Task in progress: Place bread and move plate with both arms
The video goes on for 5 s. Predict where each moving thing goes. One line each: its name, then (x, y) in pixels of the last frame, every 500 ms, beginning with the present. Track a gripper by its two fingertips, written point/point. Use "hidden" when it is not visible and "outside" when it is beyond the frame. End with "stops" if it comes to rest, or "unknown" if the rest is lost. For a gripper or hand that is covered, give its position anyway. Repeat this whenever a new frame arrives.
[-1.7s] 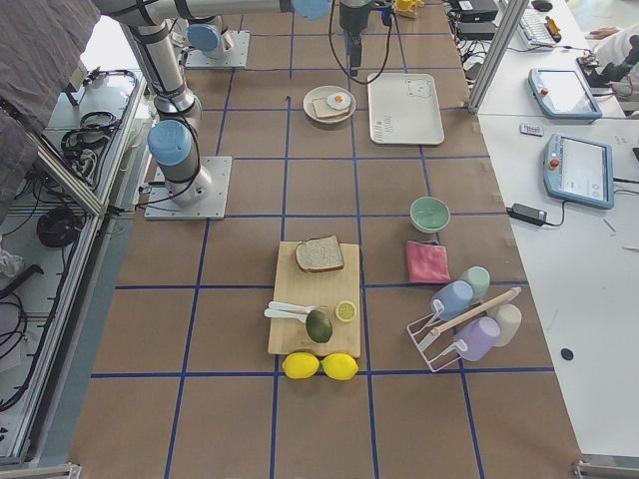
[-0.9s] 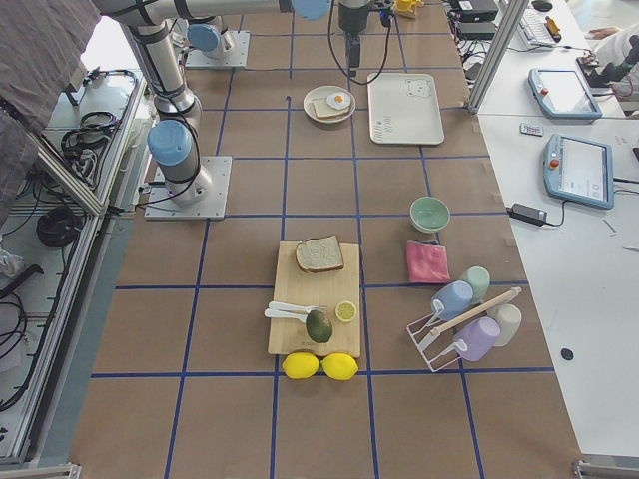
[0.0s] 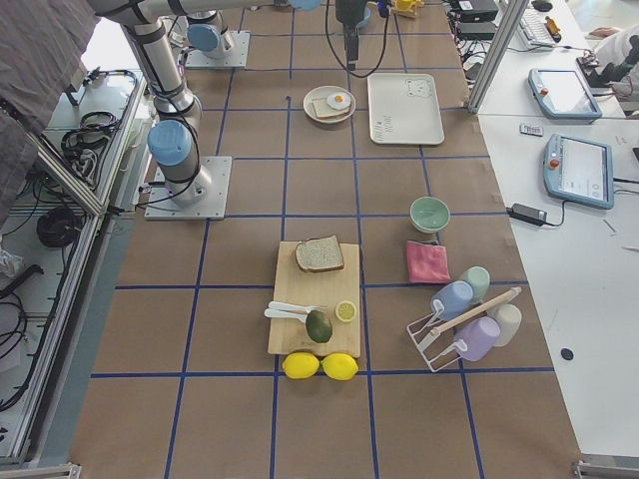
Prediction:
brown-crusted bread slice: (319, 254) (319, 254) (319, 254) (319, 254) (319, 254) (319, 254) (319, 254) (319, 254) (319, 253) (323, 249) (332, 240)
robot's right gripper: (349, 50)/(351, 70) (342, 50)/(344, 70) (343, 55)/(345, 74) (343, 102)/(343, 124) (335, 166)/(336, 194) (327, 221)/(329, 252) (328, 247)/(331, 276) (323, 247)/(326, 273) (323, 253)/(325, 270) (324, 262)/(324, 263) (327, 259)/(327, 260)

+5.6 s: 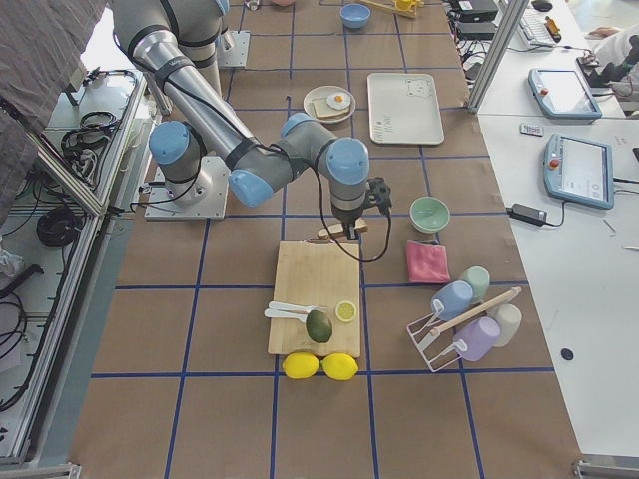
brown-crusted bread slice: (342, 230) (349, 163) (350, 109) (336, 92) (331, 98) stops
robot's left gripper: outside outside outside outside outside outside outside outside (339, 22)/(347, 35) (322, 58)/(330, 71) (312, 76)/(321, 87)
robot's right gripper: (349, 229)/(349, 229) (364, 168)/(364, 169) (356, 102)/(356, 103) (341, 82)/(342, 82) (335, 93)/(335, 94) (336, 96)/(336, 97) (343, 84)/(349, 95) (356, 56)/(366, 75) (344, 32)/(354, 48) (339, 39)/(346, 56) (340, 48)/(345, 66)

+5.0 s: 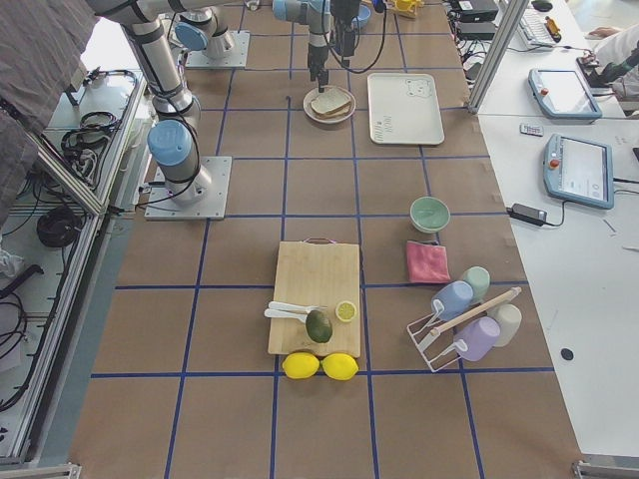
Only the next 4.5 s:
brown-crusted bread slice: (330, 102) (330, 95) (352, 87) (375, 79) (394, 76) (399, 89) (403, 99) stops
round cream plate: (329, 105) (329, 99) (352, 91) (375, 84) (394, 81) (399, 93) (403, 103) stops
pale bread slice: (329, 107) (329, 101) (352, 93) (375, 85) (394, 82) (399, 95) (403, 105) stops
robot's left gripper: (312, 76)/(320, 88) (316, 85)/(318, 89) (325, 82)/(326, 83) (352, 66)/(353, 66) (382, 66)/(383, 66) (387, 80)/(388, 81) (388, 74)/(392, 77) (360, 31)/(371, 42) outside/(333, 2) outside

